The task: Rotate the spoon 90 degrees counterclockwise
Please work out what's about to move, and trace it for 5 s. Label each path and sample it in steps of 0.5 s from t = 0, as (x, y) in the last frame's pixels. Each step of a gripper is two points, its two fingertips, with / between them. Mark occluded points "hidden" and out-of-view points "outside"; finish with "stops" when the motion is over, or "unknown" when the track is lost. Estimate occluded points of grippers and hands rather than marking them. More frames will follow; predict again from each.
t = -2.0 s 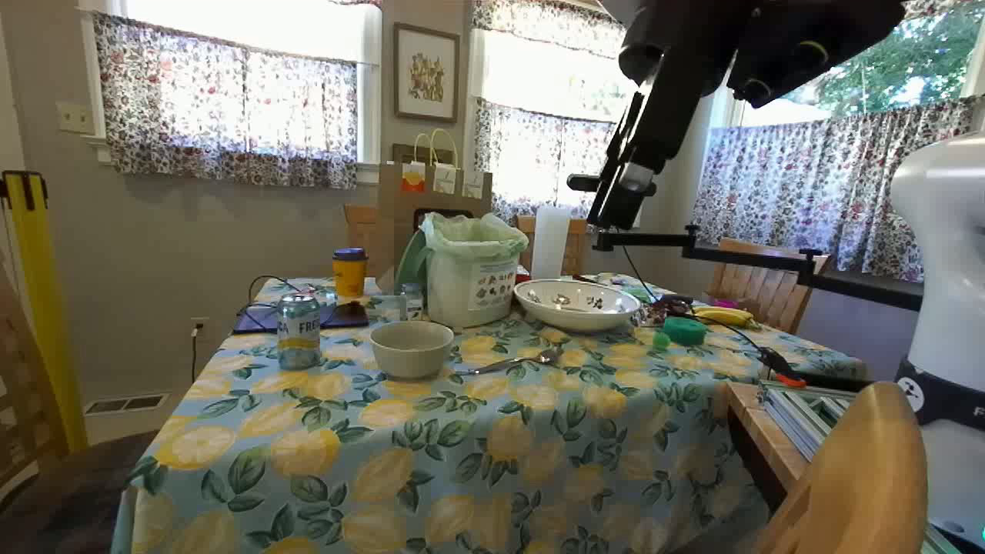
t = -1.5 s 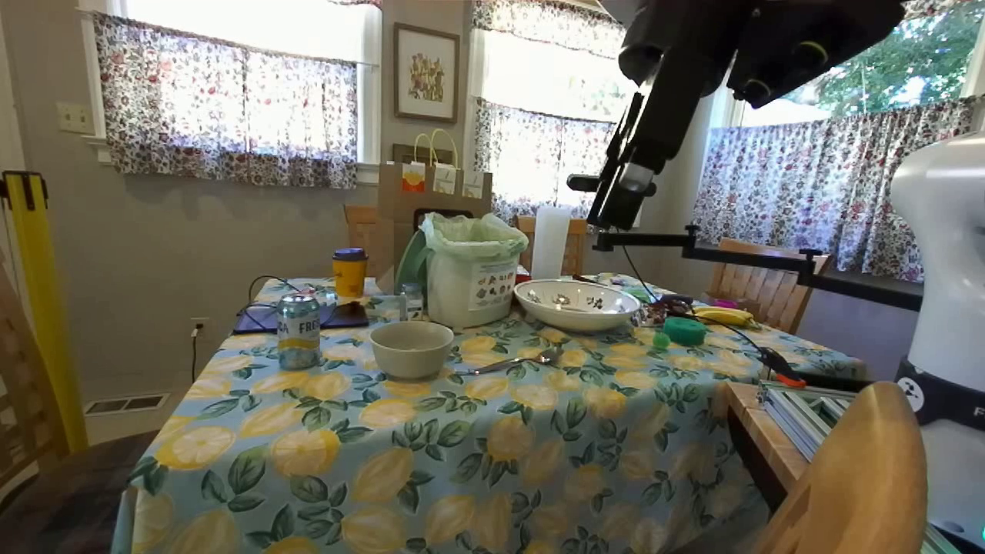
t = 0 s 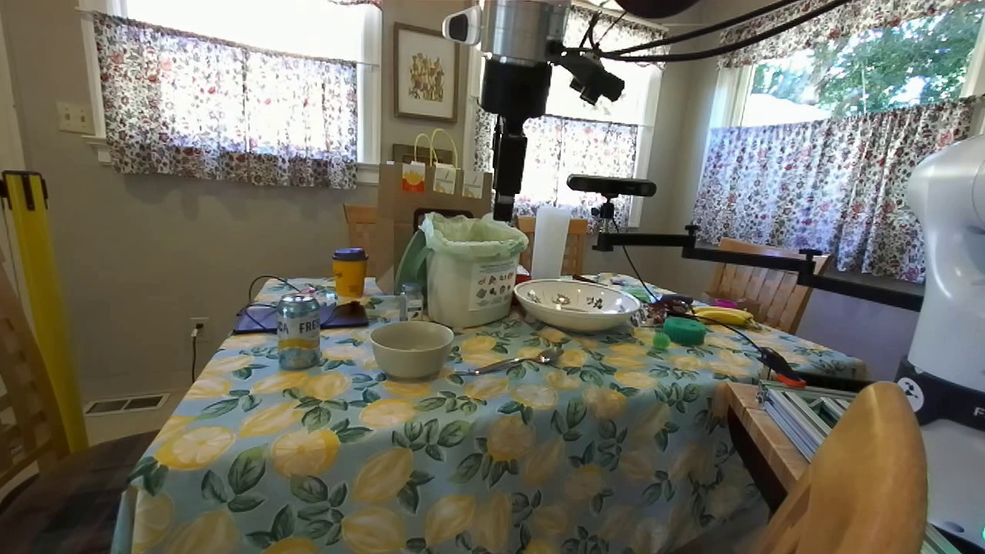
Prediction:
gripper: (498, 189)/(501, 218) (481, 190)/(485, 219) (496, 203)/(496, 229) (515, 249)/(513, 274) (519, 293)/(524, 318) (519, 298)/(525, 324) (520, 305)/(526, 331) (515, 323)/(520, 350) (508, 337)/(513, 365) (501, 343)/(509, 371) (498, 347)/(507, 374)

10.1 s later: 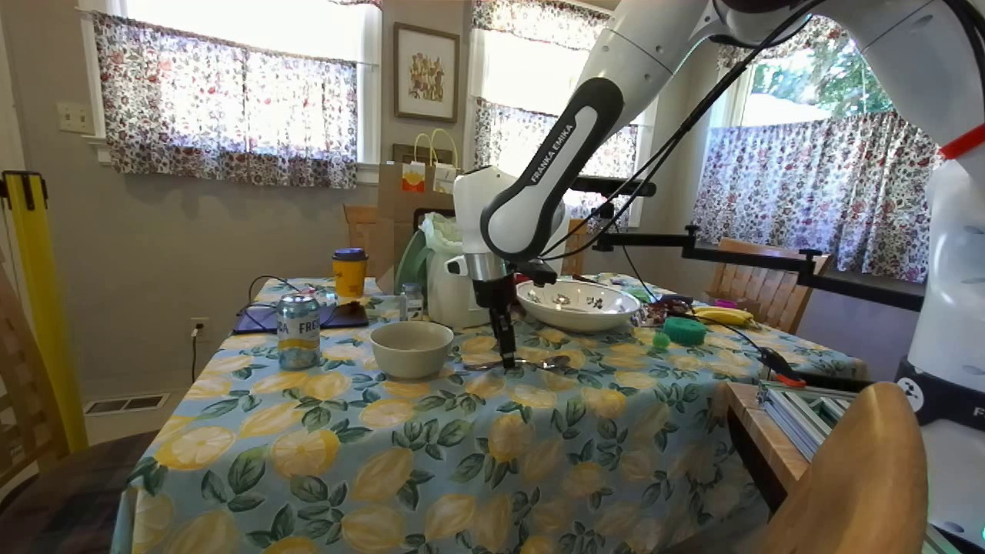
metal spoon: (520, 363) (520, 363) (520, 363) (515, 364) (510, 364) (506, 364) (506, 363) (502, 363) (493, 361) (485, 359) (479, 357)
gripper: (505, 353)/(510, 365) (505, 354)/(510, 365) (507, 358)/(509, 365) (507, 360)/(509, 364) (499, 360)/(501, 364) (495, 363)/(499, 366) (495, 361)/(499, 364) (492, 362)/(497, 365) (488, 353)/(494, 355) (477, 352)/(484, 353) (476, 352)/(483, 352)

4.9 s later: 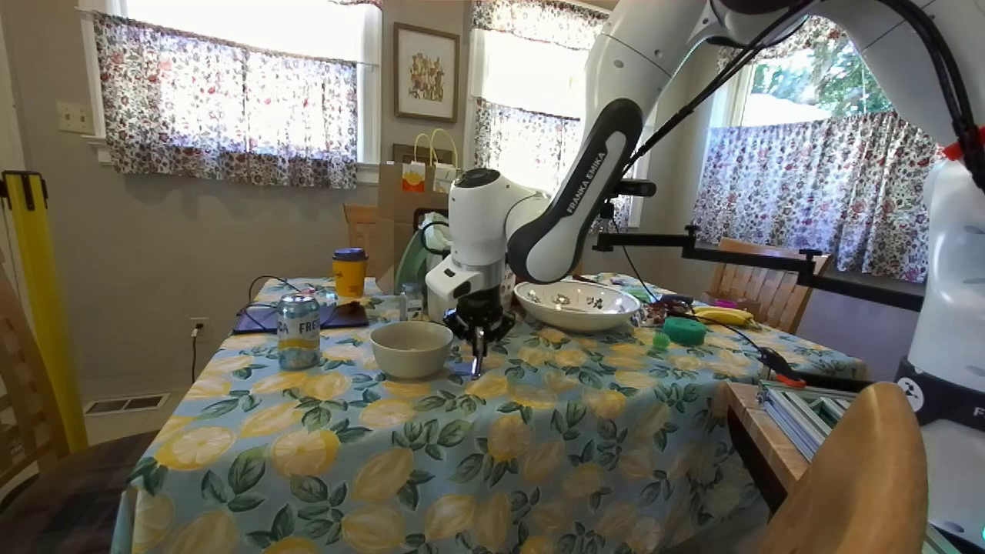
gripper: (476, 351)/(483, 352) (478, 357)/(485, 356) (479, 362)/(486, 360) (482, 364)/(489, 362) (484, 368)/(491, 366) (482, 369)/(490, 367) (469, 361)/(498, 356) (471, 342)/(512, 335) (485, 328)/(528, 320) (492, 323)/(537, 315) (498, 318)/(544, 311)

